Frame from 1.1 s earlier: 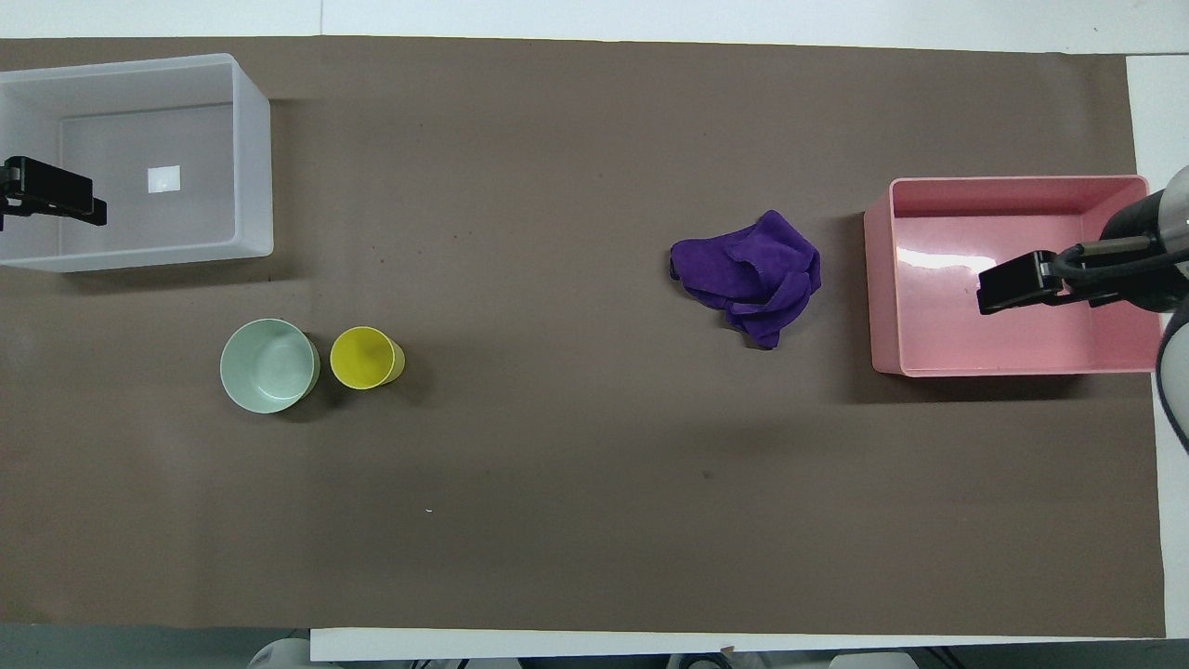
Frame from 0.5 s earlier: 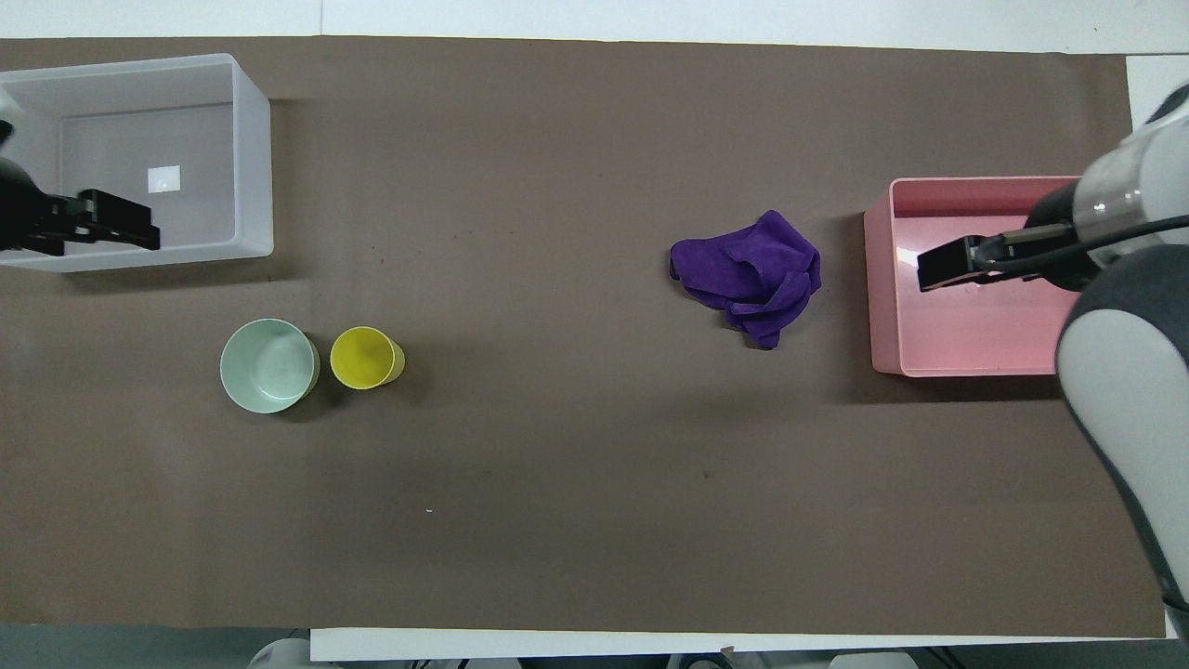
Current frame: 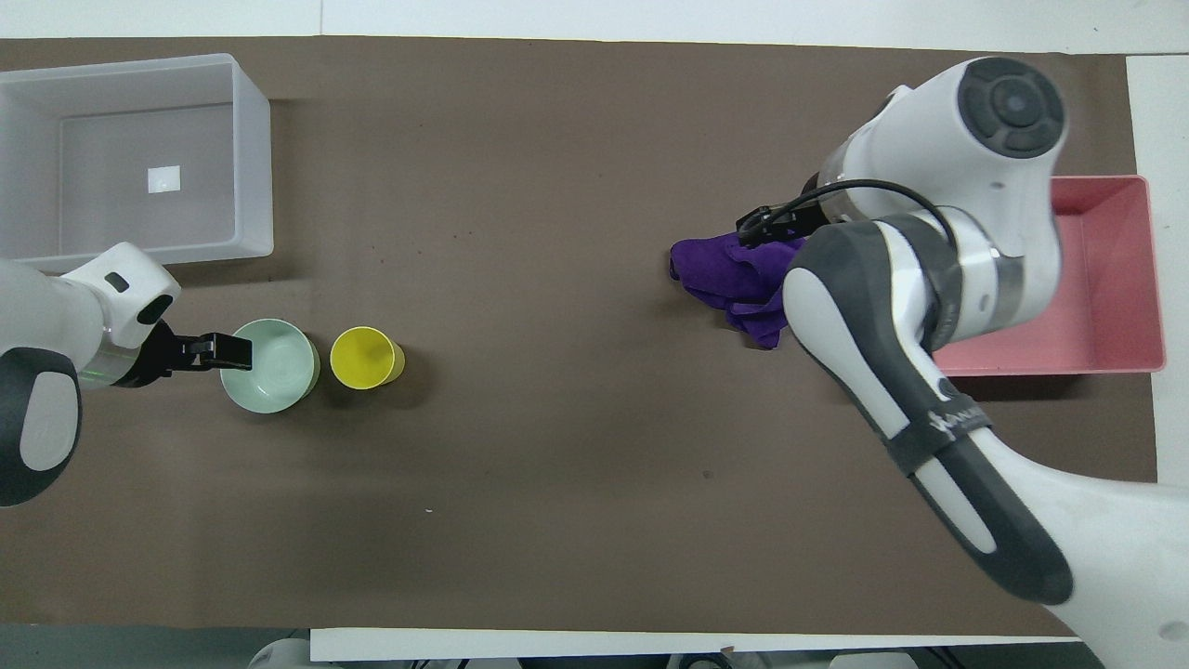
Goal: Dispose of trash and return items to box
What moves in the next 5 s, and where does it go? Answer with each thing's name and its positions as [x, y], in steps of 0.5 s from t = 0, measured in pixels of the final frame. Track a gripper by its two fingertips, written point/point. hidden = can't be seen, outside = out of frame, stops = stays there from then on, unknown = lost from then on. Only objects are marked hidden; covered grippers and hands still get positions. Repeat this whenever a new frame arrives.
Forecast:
pale green bowl: [269, 366] [272, 370] [238, 344] [159, 226] [173, 149] [188, 145] stops
yellow cup: [366, 359] [366, 359] [366, 359] [366, 359] [366, 359] [366, 359] [366, 358] [368, 359] [347, 346] [227, 217] [150, 139]
purple cloth: [749, 277] [748, 277] [744, 277] [751, 277] [809, 259] [929, 248] [1044, 259] [986, 286] [964, 294] stops
robot's left gripper: [246, 356]/[173, 362] [271, 389]/[222, 397] [235, 372]/[231, 372] [98, 228]/[95, 229] [162, 161]/[159, 162] [139, 151]/[87, 163] [312, 314]/[240, 328] [363, 372]/[300, 386] [346, 362]/[331, 366] [159, 211]/[157, 212] [134, 150]/[132, 151]
robot's right gripper: [830, 230]/[758, 241] [785, 257]/[726, 265] [757, 280]/[751, 281] [770, 266]/[769, 266] [835, 238]/[834, 238] [993, 224]/[991, 224] [1131, 240]/[1129, 240] [1030, 274]/[1029, 274] [1030, 278]/[986, 283] [1076, 260]/[992, 275] [1104, 273]/[1009, 292]

